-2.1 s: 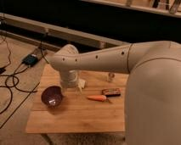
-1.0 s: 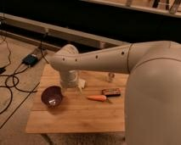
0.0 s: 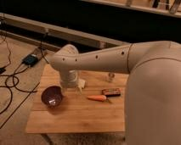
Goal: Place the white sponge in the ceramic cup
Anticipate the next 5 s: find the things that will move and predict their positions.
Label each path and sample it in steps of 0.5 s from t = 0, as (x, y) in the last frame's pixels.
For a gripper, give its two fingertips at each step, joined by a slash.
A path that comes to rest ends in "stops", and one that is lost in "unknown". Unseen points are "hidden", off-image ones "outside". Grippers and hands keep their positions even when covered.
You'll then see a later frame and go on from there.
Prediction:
robot's right gripper: (64, 96)/(81, 94) (64, 96)/(81, 94) (64, 96)/(81, 94) (64, 96)/(81, 94) (64, 95)/(81, 92) (67, 91)/(82, 83) (69, 88)/(80, 78) (72, 89)/(81, 78) (74, 88)/(79, 77) stops

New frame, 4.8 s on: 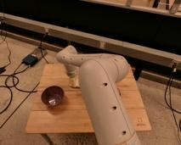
white sponge: (78, 83) (78, 83) (78, 83) (78, 83) (78, 83) (78, 83) (78, 83) (78, 83) (78, 84) (76, 83) (73, 80)
robot's right gripper: (73, 88)/(78, 78) (74, 88)/(79, 77) (74, 88)/(79, 78) (74, 88)/(79, 79) (73, 89)/(78, 79) (73, 89)/(78, 79) (73, 89)/(78, 80) (73, 90)/(78, 80) (74, 90)/(78, 81) (75, 86)/(76, 84) (71, 83)/(72, 82)

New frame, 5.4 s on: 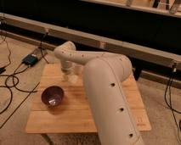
white sponge: (72, 79) (68, 71) (70, 67) (72, 64) (73, 62) (73, 60) (74, 59) (75, 60) (76, 60) stops
robot's right gripper: (68, 79)/(68, 78) (63, 70)/(64, 69) (67, 66)/(68, 65) (68, 63)/(68, 62) (70, 60)/(70, 60) (70, 58)/(71, 57) (72, 57)/(73, 56) (73, 58)/(74, 57) (70, 61)/(78, 55) (69, 61)/(80, 54) (69, 61)/(80, 54)

